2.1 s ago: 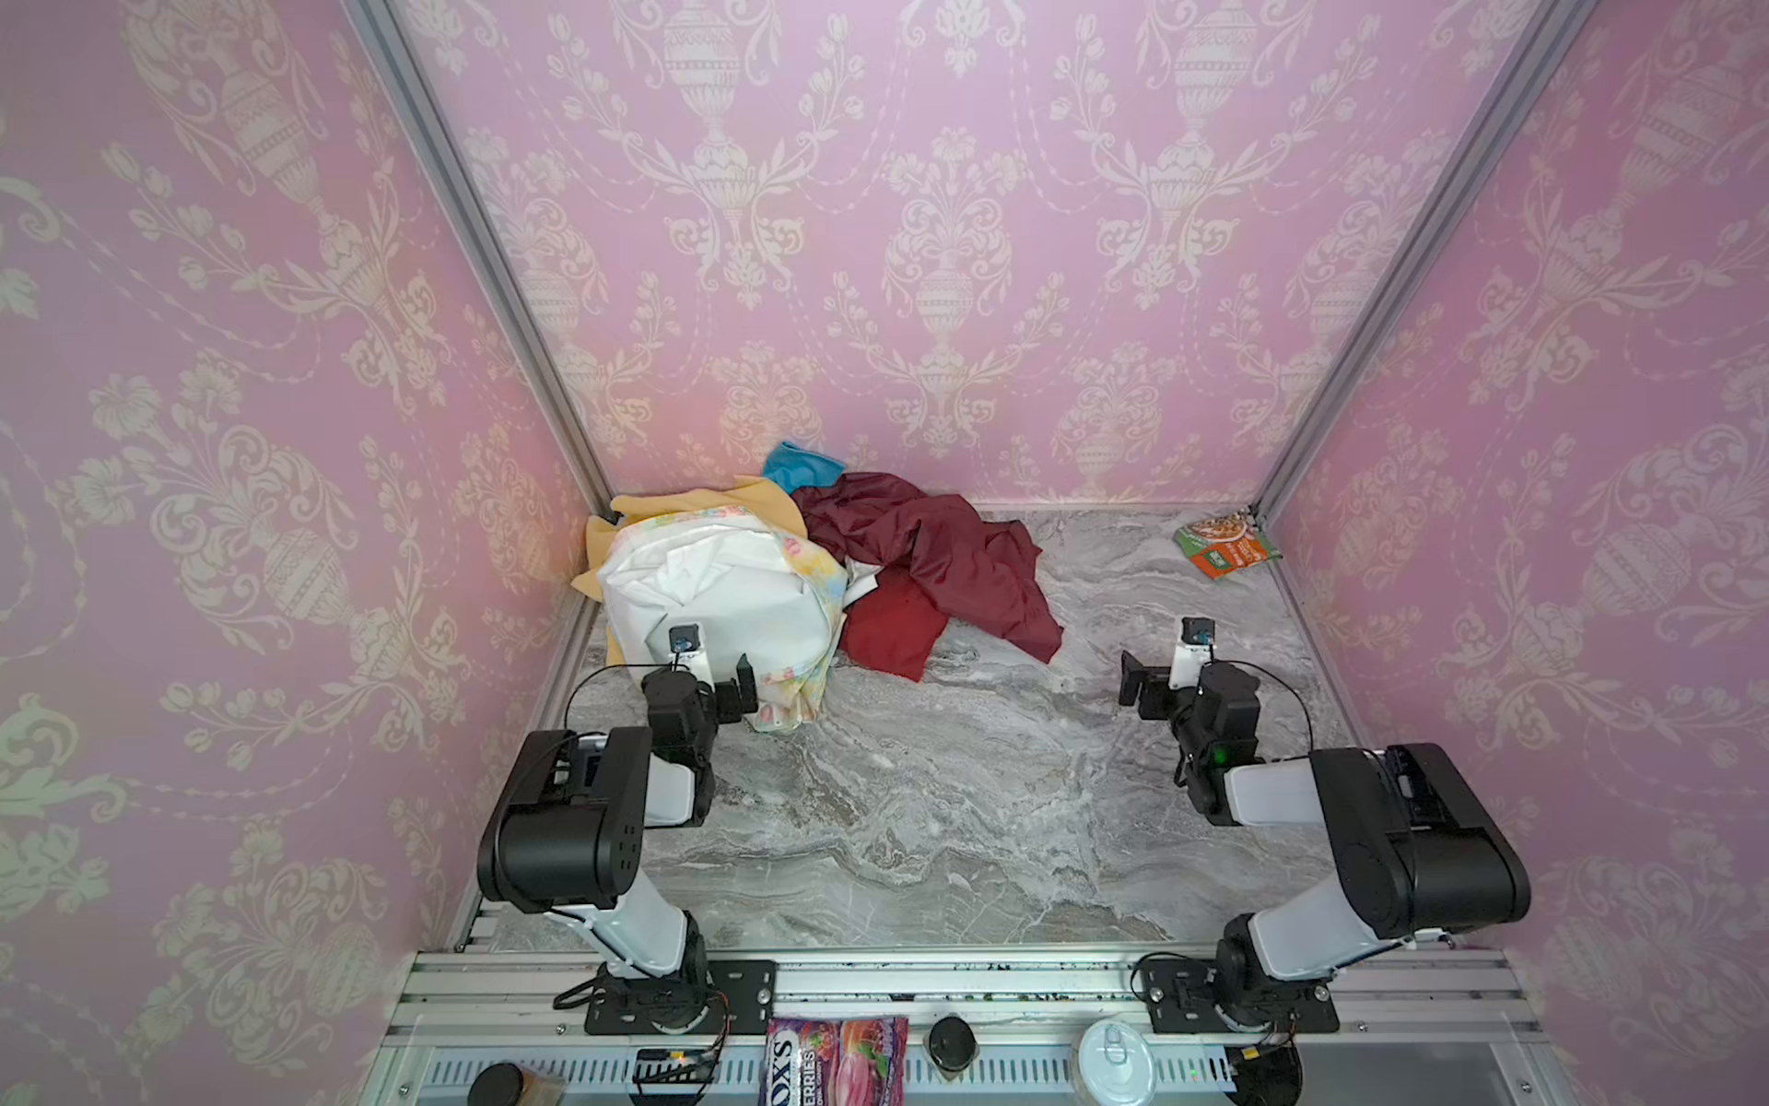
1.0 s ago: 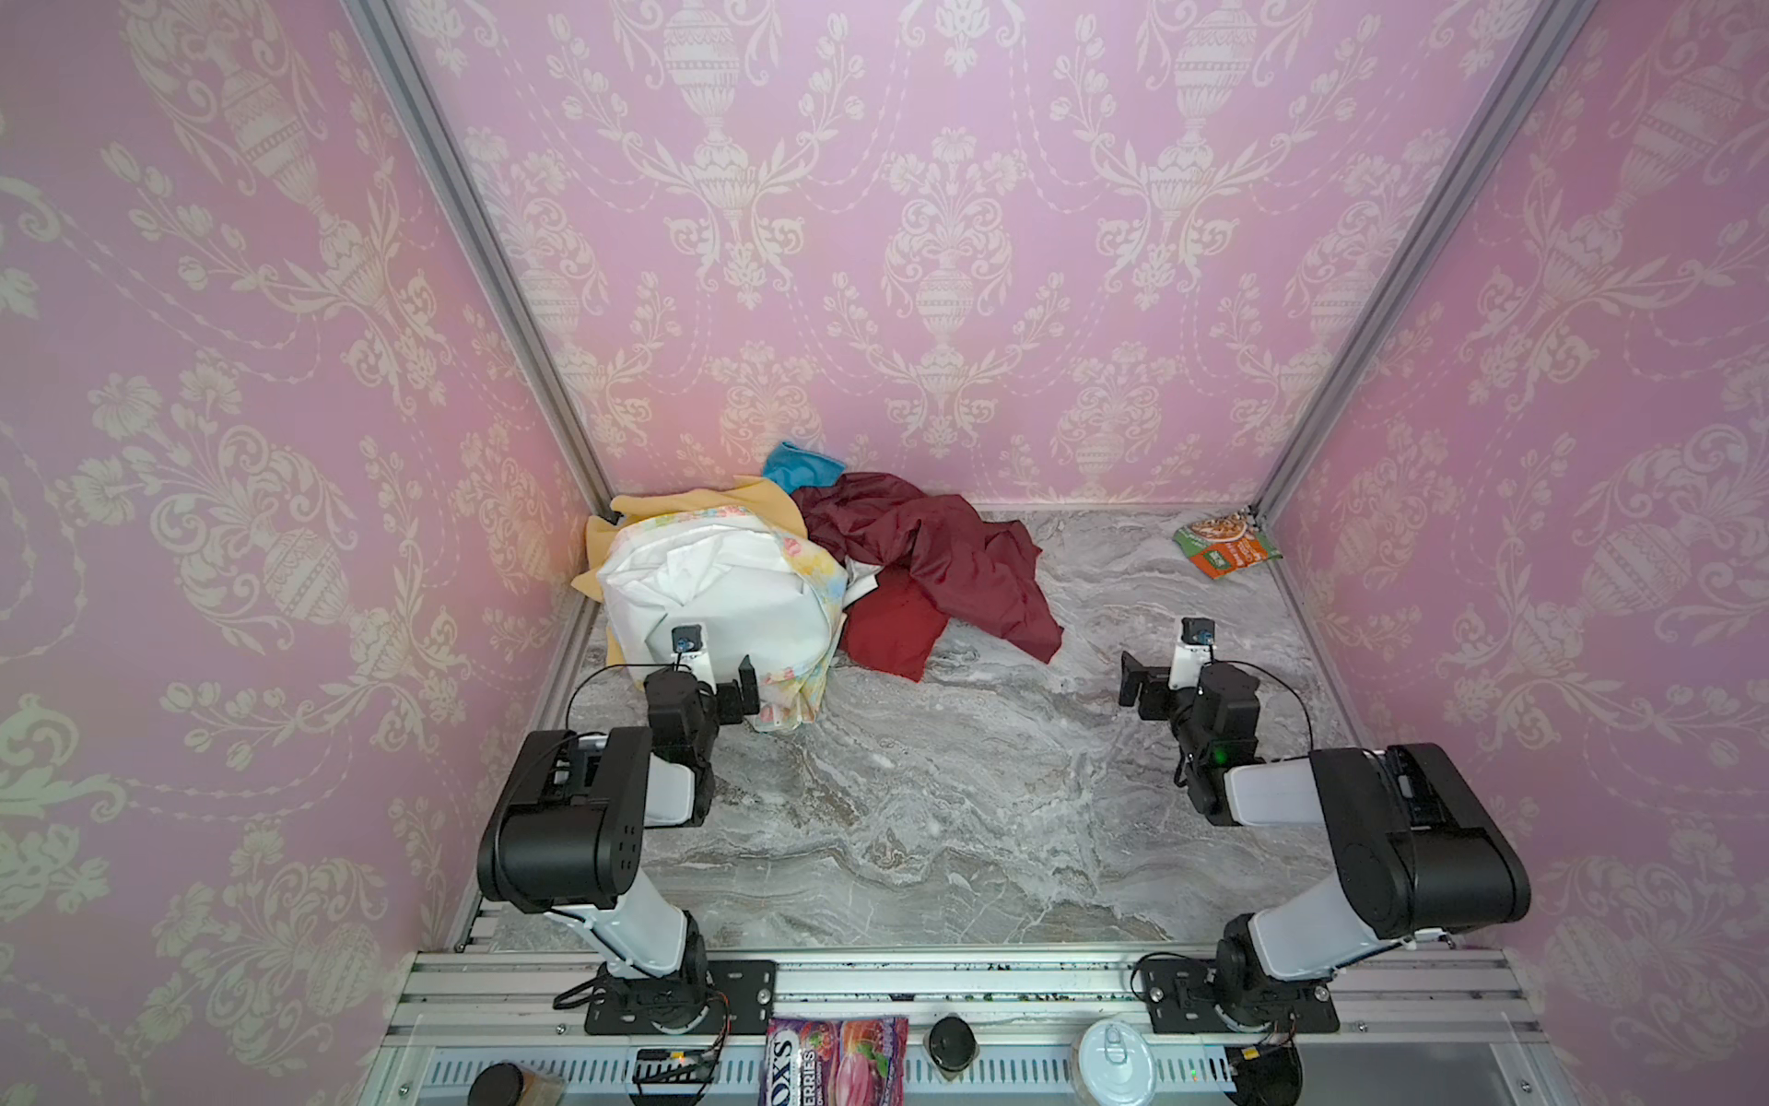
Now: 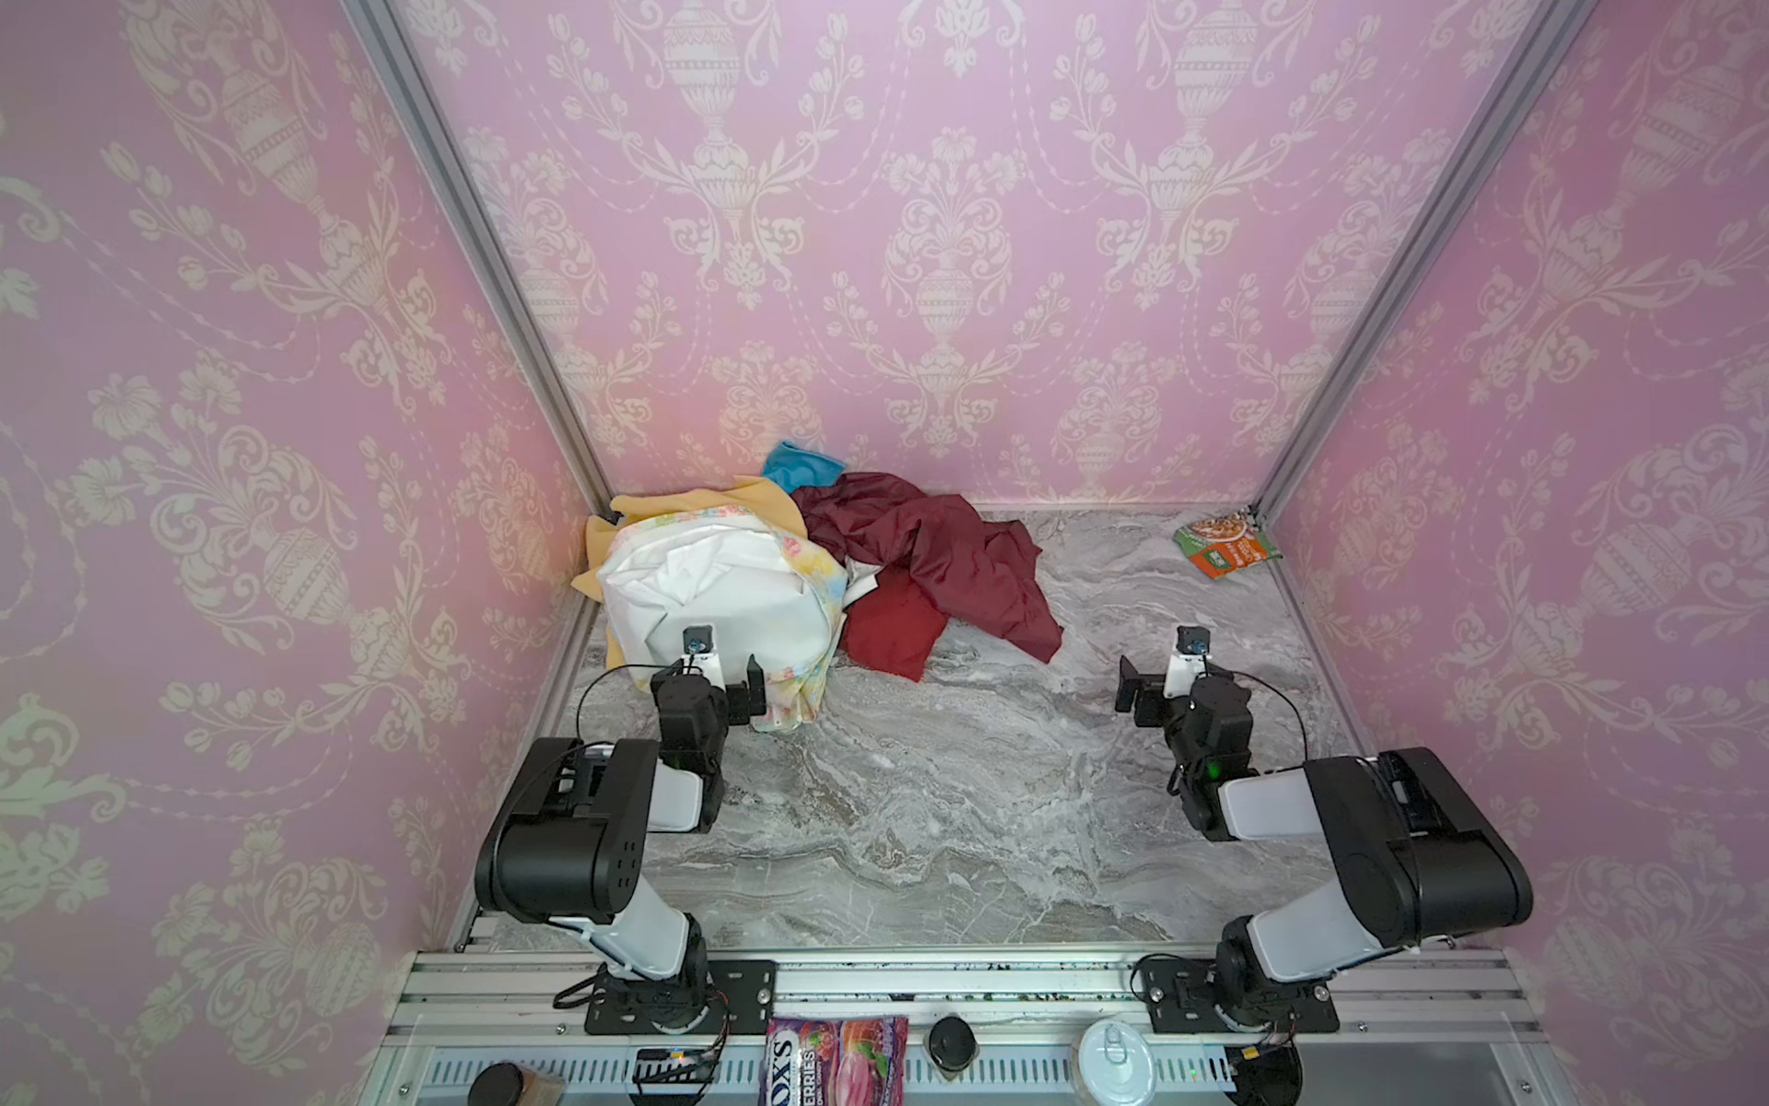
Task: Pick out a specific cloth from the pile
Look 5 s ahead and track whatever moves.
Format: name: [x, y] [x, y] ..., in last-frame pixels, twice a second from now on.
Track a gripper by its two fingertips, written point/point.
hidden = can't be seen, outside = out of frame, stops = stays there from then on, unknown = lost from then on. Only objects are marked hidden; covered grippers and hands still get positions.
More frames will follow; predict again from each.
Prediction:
plain white cloth: [785, 586] [785, 586] [785, 586] [785, 586] [785, 586] [785, 586] [785, 586] [785, 586] [785, 586] [800, 570] [812, 534]
pastel floral cloth: [721, 611] [721, 611] [721, 611] [721, 611] [721, 611] [721, 611] [721, 611] [721, 611] [721, 611] [725, 629] [725, 649]
robot's left gripper: [685, 664]/[752, 660] [657, 640]/[729, 629] [675, 584]/[752, 579] [801, 578]/[852, 590] [862, 584]/[900, 597] [855, 579]/[881, 586] [859, 575]/[881, 580] [862, 574]/[878, 578] [867, 576]/[868, 577] [867, 530]/[868, 530] [840, 462]/[841, 462]
robot's right gripper: [1123, 659]/[1191, 660] [1136, 636]/[1210, 639] [1116, 600]/[1190, 606] [1058, 606]/[1123, 602] [1039, 633]/[1089, 622] [1031, 651]/[1073, 635] [1010, 671]/[1048, 650] [1001, 675]/[1039, 653] [1004, 673]/[1043, 651] [1004, 672]/[1045, 649] [984, 655]/[1024, 631]

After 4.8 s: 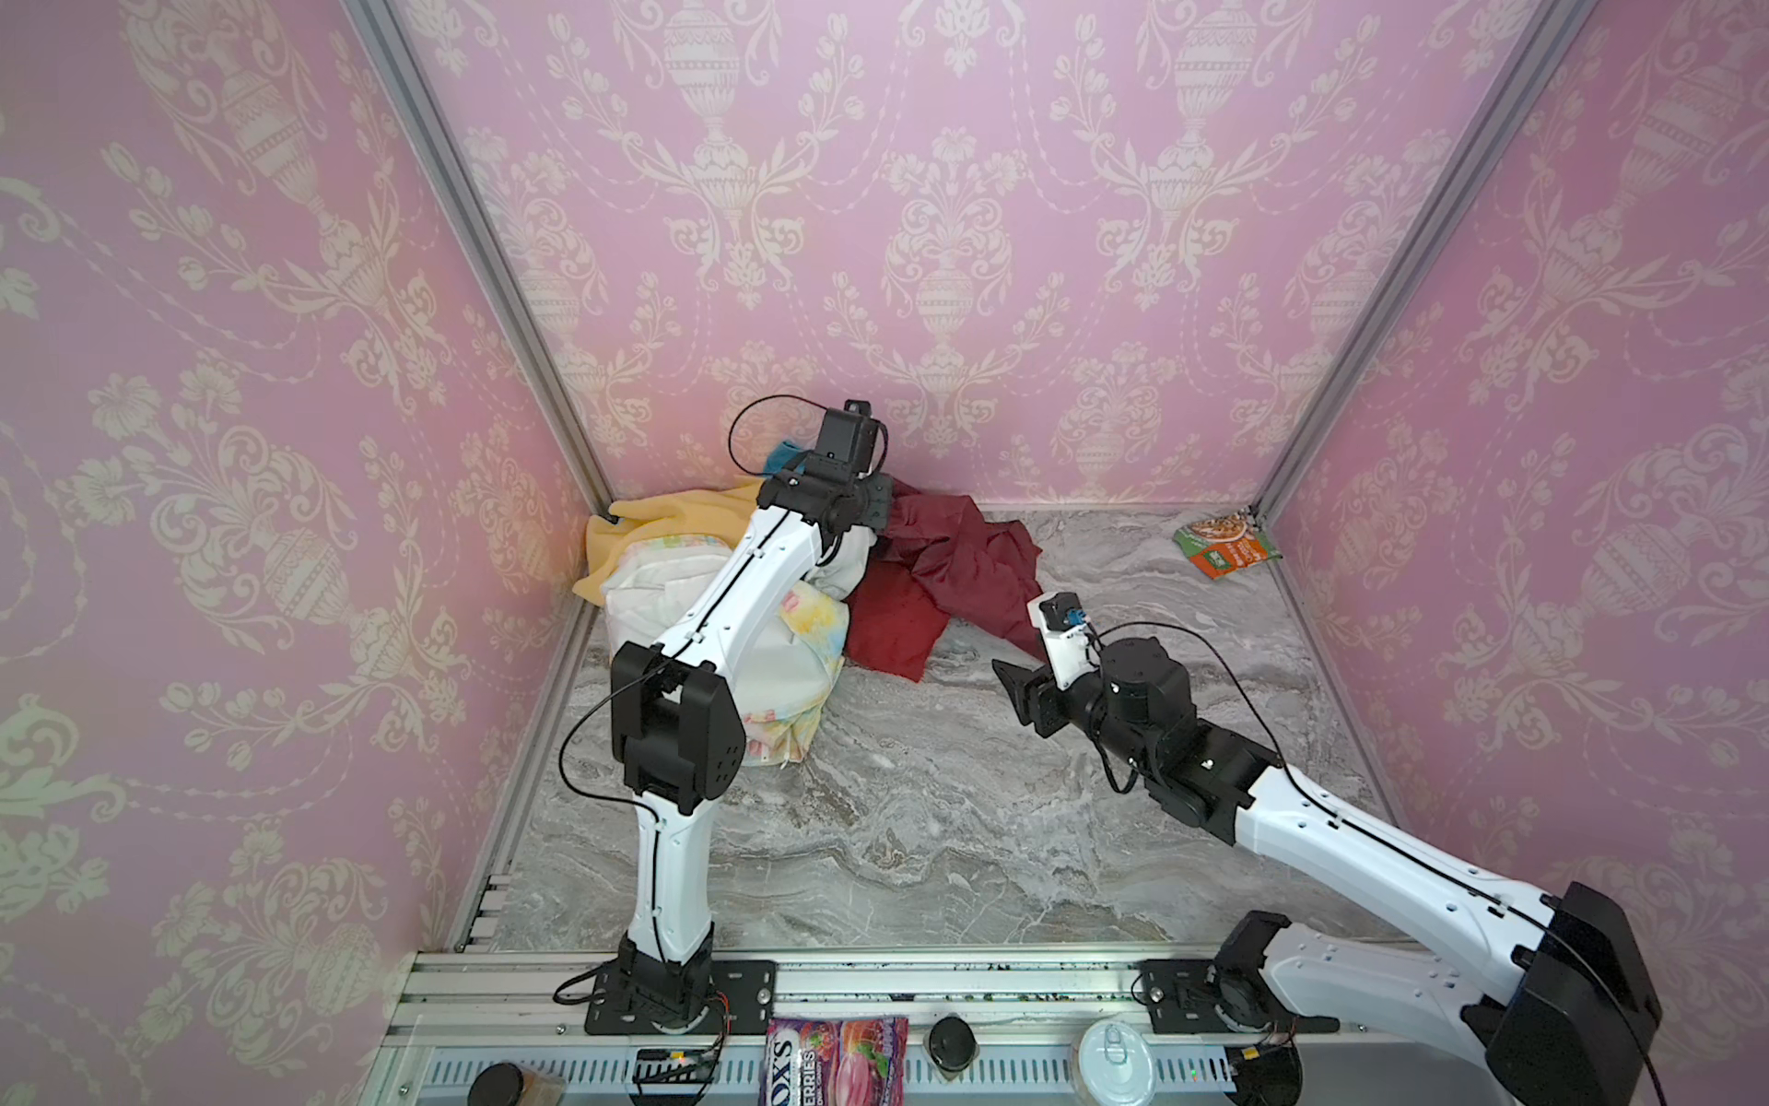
plain white cloth: [810, 559] [816, 497] [821, 470] [829, 465] [865, 470] [860, 487] [837, 503] [848, 492] [868, 477] [895, 430] [927, 466]
pastel floral cloth: [727, 641] [723, 659] [719, 671] [716, 677] stops
robot's left gripper: [858, 492]/[860, 492] [827, 373]/[829, 373] [843, 357]/[845, 357] [867, 330]/[869, 330] [907, 350]/[909, 350] [851, 385]/[853, 385] [730, 441]/[732, 441] [723, 516]/[773, 498] [753, 549]/[809, 540] [810, 550]/[871, 565] [872, 497]/[874, 498]
robot's right gripper: [993, 663]/[1034, 639] [966, 648]/[1005, 623] [908, 587]/[950, 559] [852, 592]/[906, 561] [800, 549]/[852, 526] [817, 527]/[818, 527] [813, 477]/[814, 477] [829, 400]/[830, 400] [849, 380]/[850, 380] [889, 327]/[891, 327] [902, 372]/[903, 372]

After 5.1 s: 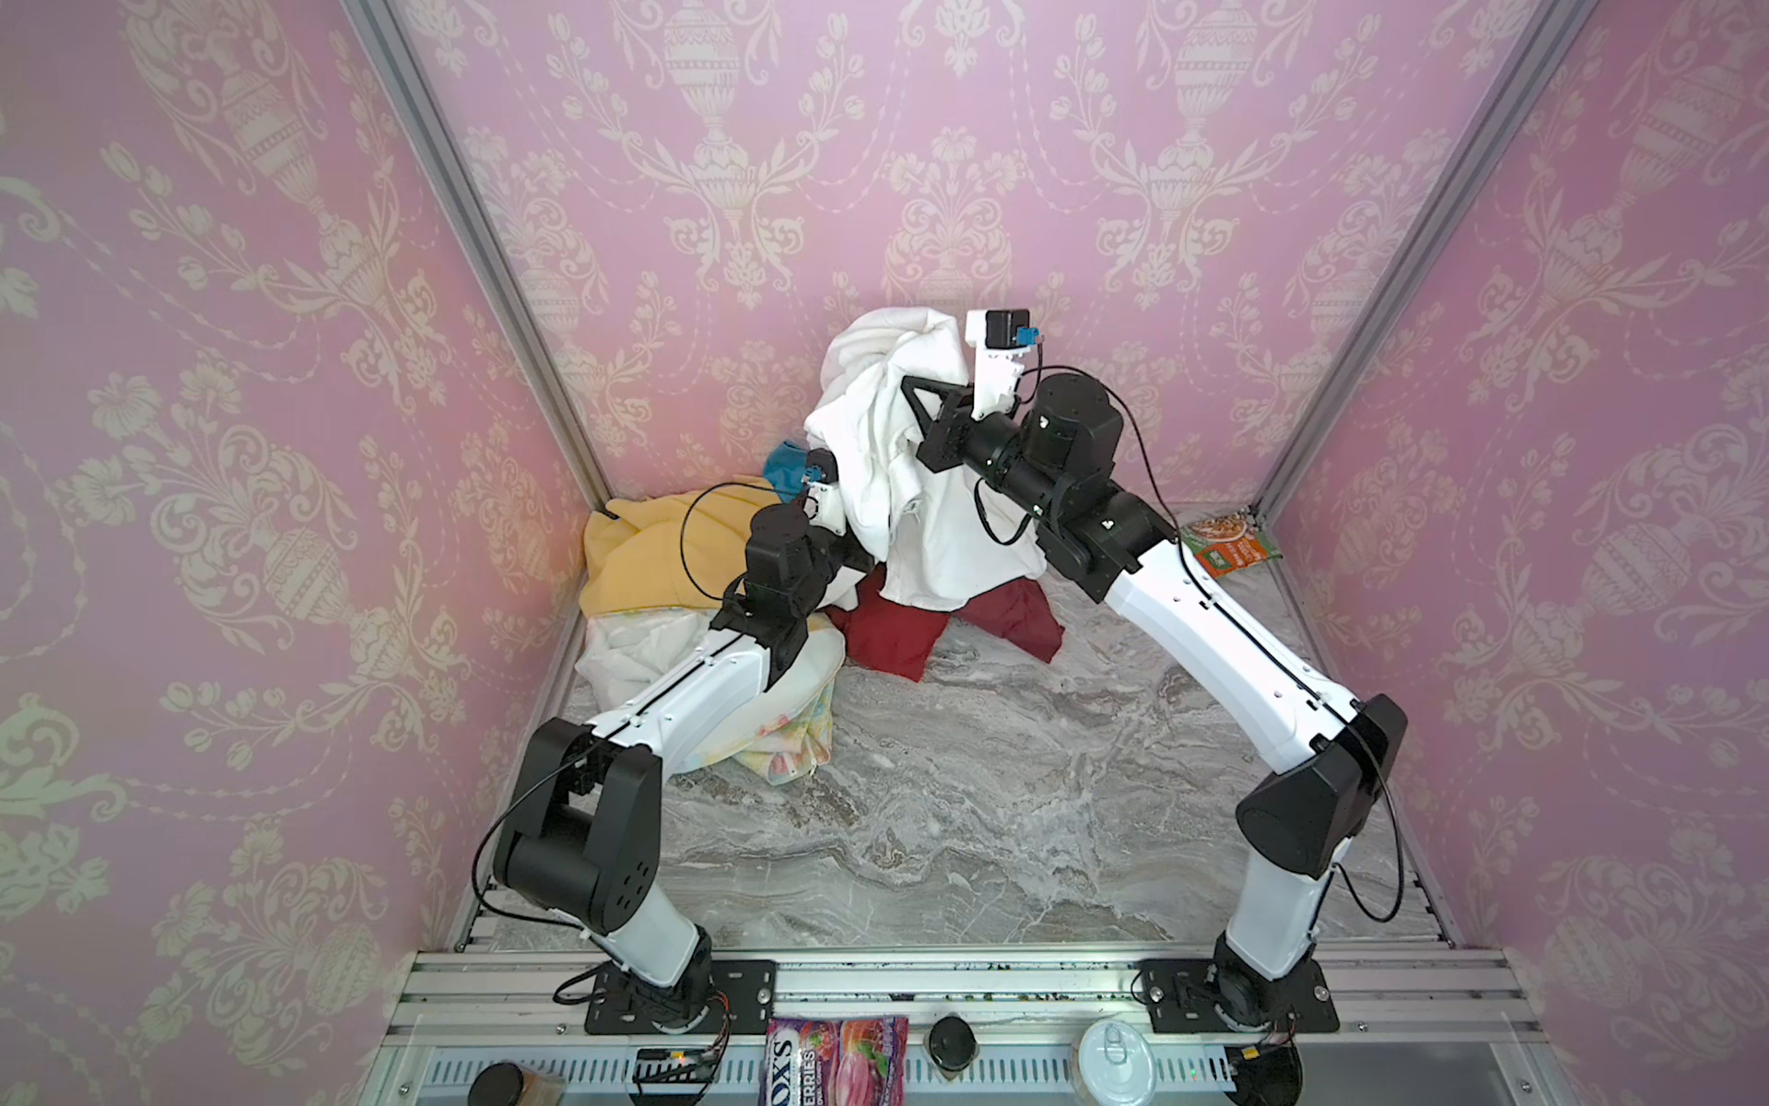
plain white cloth: [932, 473] [992, 489] [1144, 564] [1305, 694] [1276, 722] [1223, 742] [1219, 757] stops
robot's left gripper: [871, 492]/[873, 493] [935, 446]/[936, 447] [1111, 536]/[1113, 536] [1288, 637]/[1289, 638] [1248, 668]/[1249, 669] [1195, 659]/[1196, 660] [1187, 668]/[1189, 668] [1178, 685]/[1180, 686] [1164, 696]/[1166, 696] [1139, 681]/[1170, 701] [1088, 682]/[1127, 708]
robot's right gripper: [909, 378]/[910, 378] [991, 399]/[993, 399] [1138, 477]/[1140, 478] [1297, 590]/[1299, 590] [1262, 635]/[1264, 636] [1254, 680]/[1255, 681] [1217, 715]/[1219, 716] [1206, 686]/[1236, 720] [1211, 660]/[1254, 694] [1185, 661]/[1231, 687] [1158, 666]/[1208, 686]

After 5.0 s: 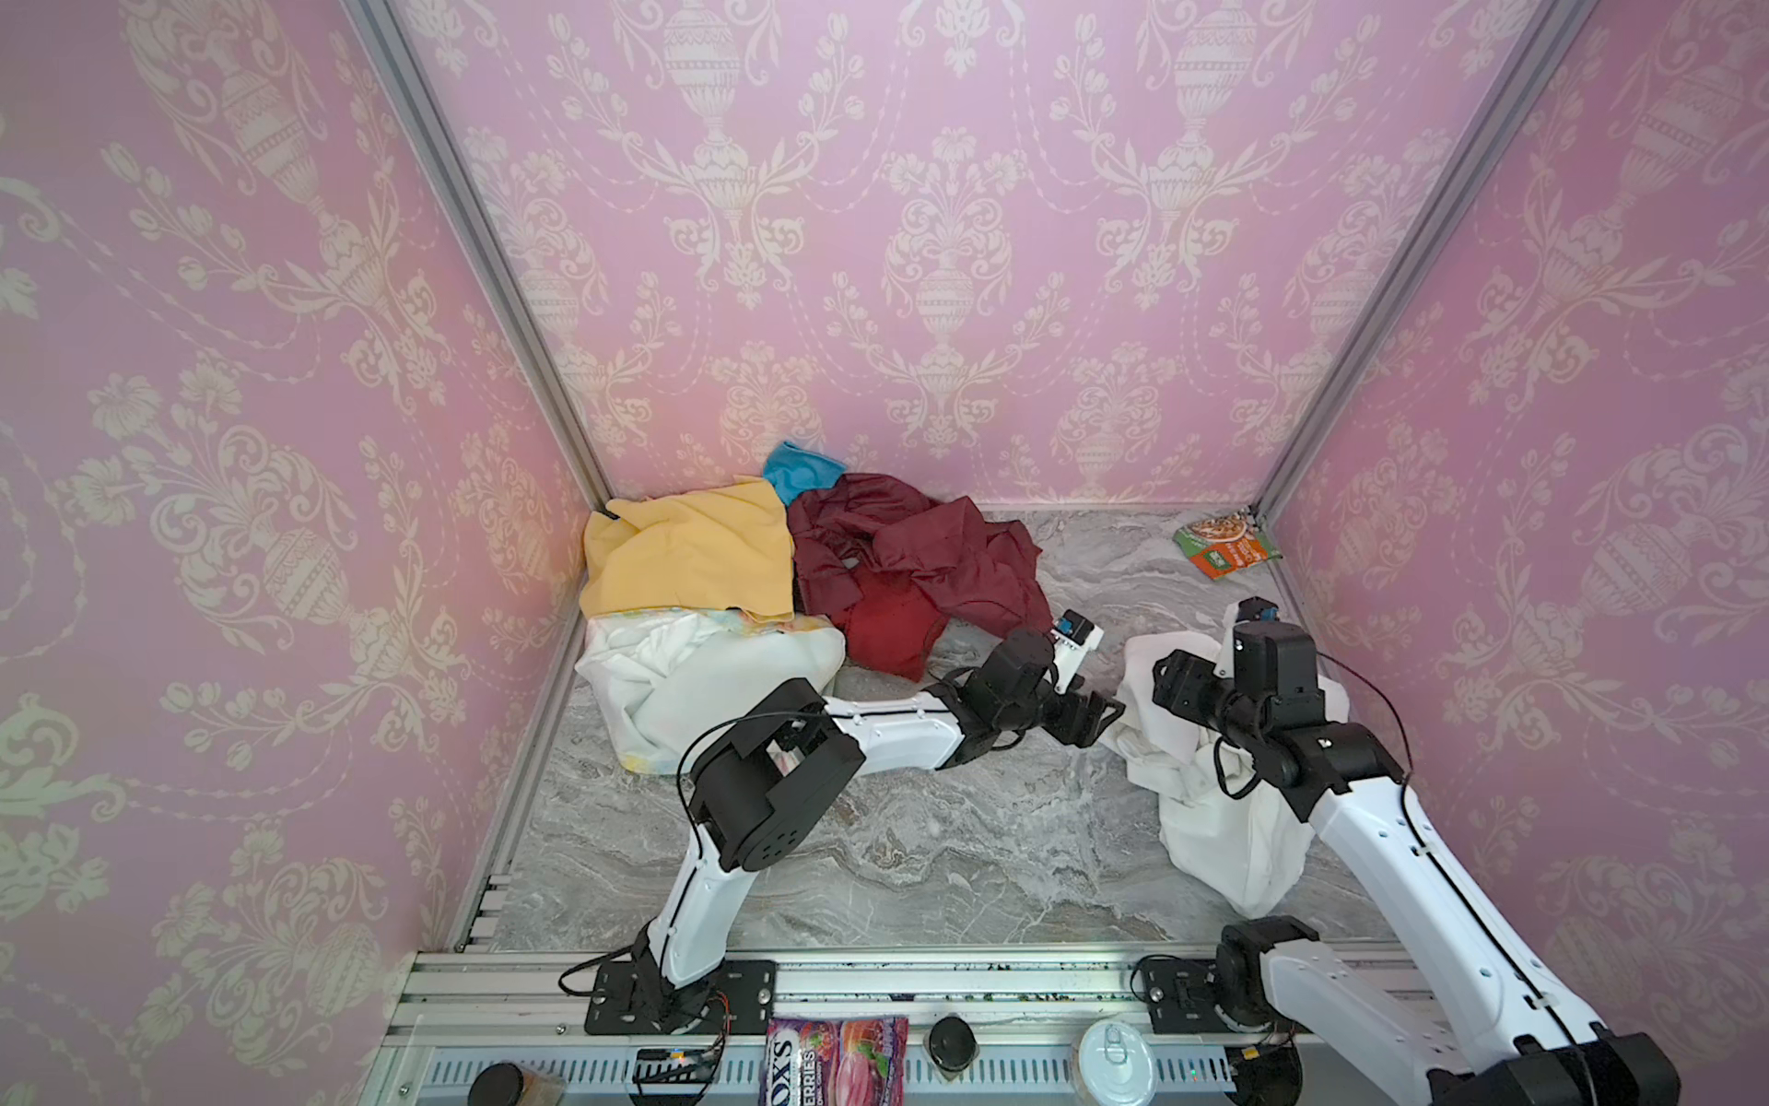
robot's left gripper: [1083, 683]/[1122, 710] [1008, 681]/[1051, 707] [939, 692]/[987, 715] [931, 691]/[980, 713] [925, 690]/[975, 711] [923, 683]/[976, 703] [926, 680]/[981, 699] [884, 650]/[945, 664] [735, 590]/[816, 591] [671, 677]/[741, 671] [659, 673]/[726, 662]
robot's right gripper: [1156, 666]/[1206, 685] [1110, 677]/[1166, 679] [1147, 676]/[1148, 676] [1258, 660]/[1259, 661] [1255, 736]/[1256, 737] [1262, 685]/[1295, 730] [1205, 603]/[1266, 637] [1162, 660]/[1220, 685] [1169, 647]/[1236, 671] [1162, 656]/[1231, 670] [1144, 652]/[1212, 659]

